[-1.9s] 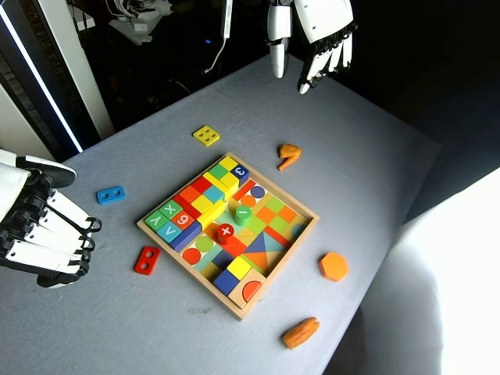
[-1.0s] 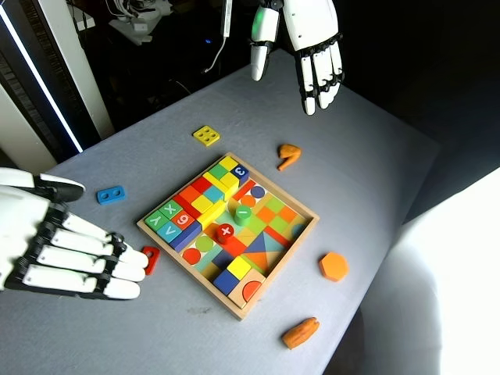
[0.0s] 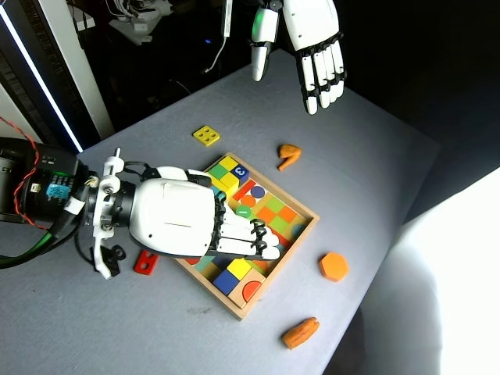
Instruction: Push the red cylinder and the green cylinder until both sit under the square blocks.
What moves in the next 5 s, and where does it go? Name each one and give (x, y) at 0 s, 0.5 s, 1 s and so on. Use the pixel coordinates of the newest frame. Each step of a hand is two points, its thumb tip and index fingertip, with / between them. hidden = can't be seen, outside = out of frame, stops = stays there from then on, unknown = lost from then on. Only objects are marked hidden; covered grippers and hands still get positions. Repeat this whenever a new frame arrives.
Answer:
left robot hand: (211, 181)/(270, 232) (213, 171)/(270, 216) (213, 174)/(269, 221) (210, 178)/(266, 226) (201, 183)/(256, 232) (185, 190)/(236, 239) (173, 192)/(223, 243) (166, 193)/(214, 245) (167, 191)/(216, 245) (178, 184)/(230, 238) (211, 161)/(268, 207)
right robot hand: (257, 79)/(312, 113) (257, 79)/(314, 112) (267, 76)/(328, 106) (274, 69)/(339, 98) (283, 53)/(343, 78) (287, 42)/(350, 64) (295, 33)/(361, 52) (302, 29)/(369, 44) (284, 58)/(347, 79) (270, 81)/(329, 107) (266, 88)/(322, 114)

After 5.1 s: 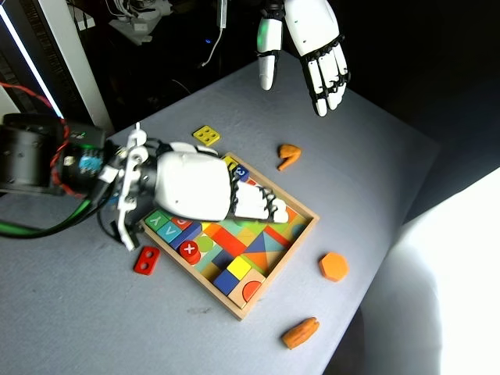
left robot hand: (219, 155)/(276, 199) (225, 159)/(280, 203) (225, 161)/(278, 206) (222, 164)/(275, 208) (214, 171)/(265, 218) (195, 175)/(246, 222) (185, 177)/(237, 224) (178, 179)/(230, 226) (182, 180)/(234, 226) (180, 182)/(233, 226) (183, 177)/(237, 222)
right robot hand: (266, 88)/(322, 115) (268, 84)/(324, 110) (271, 82)/(327, 106) (274, 79)/(329, 102) (274, 77)/(327, 101) (274, 76)/(327, 100) (275, 74)/(327, 98) stops

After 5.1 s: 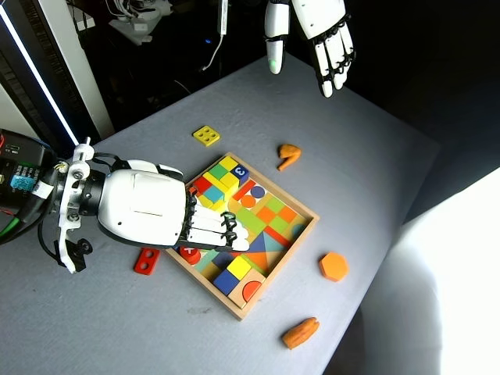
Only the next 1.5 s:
left robot hand: (184, 177)/(237, 222) (168, 169)/(226, 223) (128, 181)/(179, 254) (119, 173)/(134, 225)
right robot hand: (275, 73)/(327, 96) (278, 71)/(329, 95) (277, 71)/(329, 95) (280, 69)/(303, 83)

